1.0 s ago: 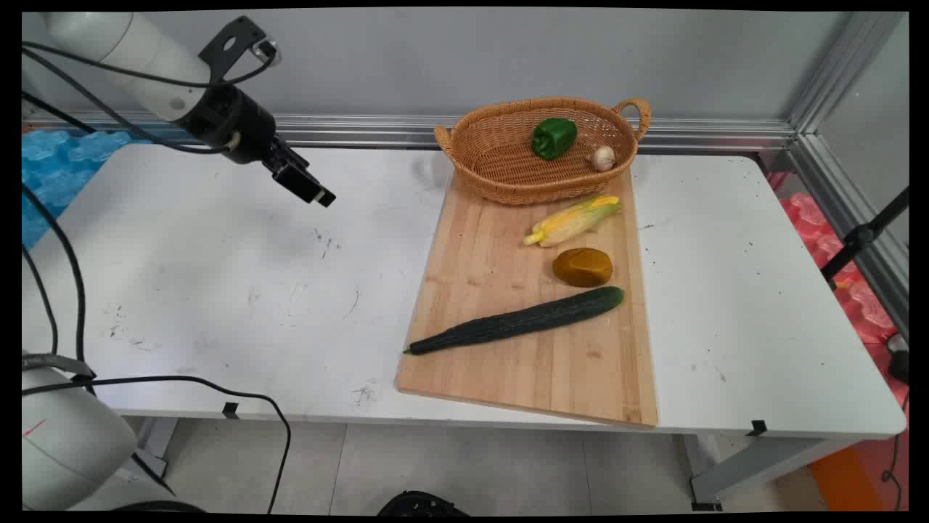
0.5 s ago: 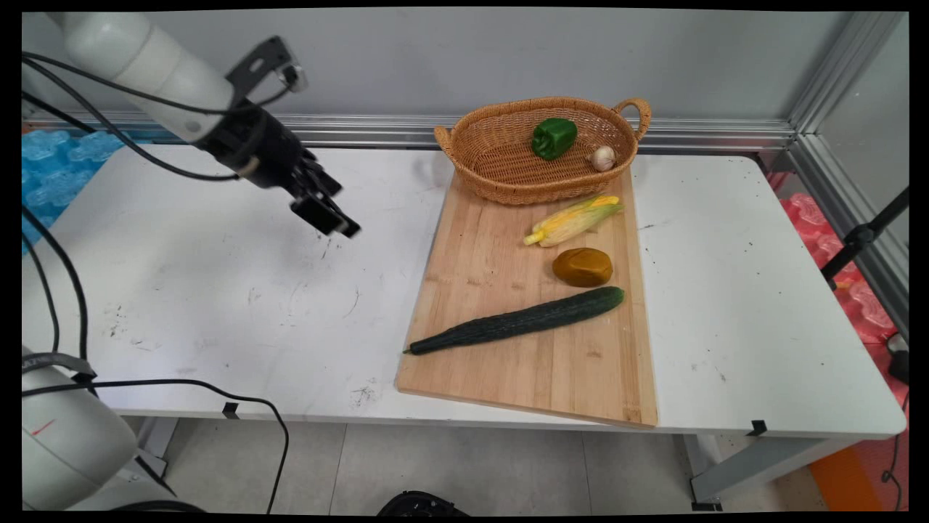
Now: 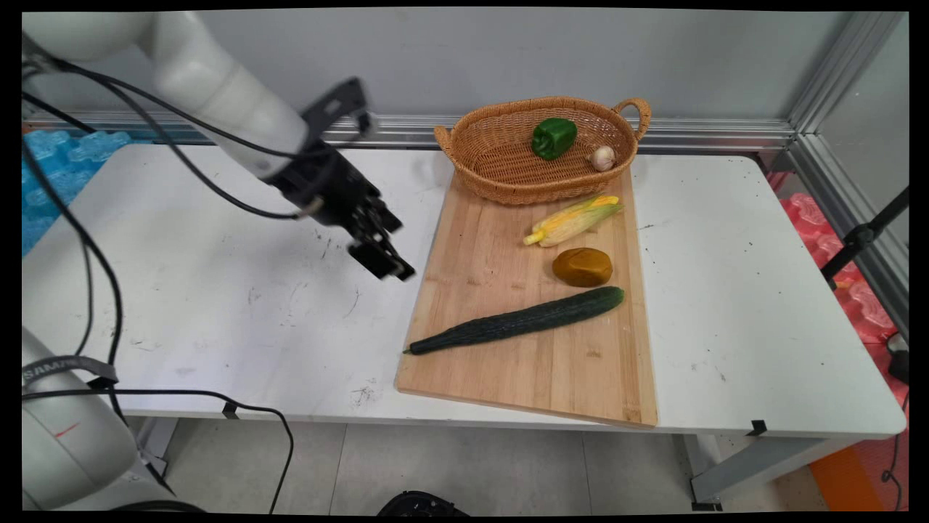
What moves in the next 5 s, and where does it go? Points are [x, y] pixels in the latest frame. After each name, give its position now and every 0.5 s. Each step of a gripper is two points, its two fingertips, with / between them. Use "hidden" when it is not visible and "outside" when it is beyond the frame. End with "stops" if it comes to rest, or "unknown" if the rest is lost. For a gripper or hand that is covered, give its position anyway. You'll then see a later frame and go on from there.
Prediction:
dark green cucumber: [520, 320] [520, 320] [520, 320] [520, 320] [521, 318] [523, 315] [525, 312] [525, 277] [530, 216] [542, 151] [565, 131]
robot gripper: [408, 278]/[398, 228] [465, 315]/[455, 262] [497, 332]/[486, 279] [523, 344]/[511, 293] [537, 348]/[525, 301] [533, 338]/[525, 300] [530, 329]/[524, 299] [529, 291]/[525, 266] [533, 231]/[529, 207] [541, 167]/[538, 142] [561, 149]/[557, 124]

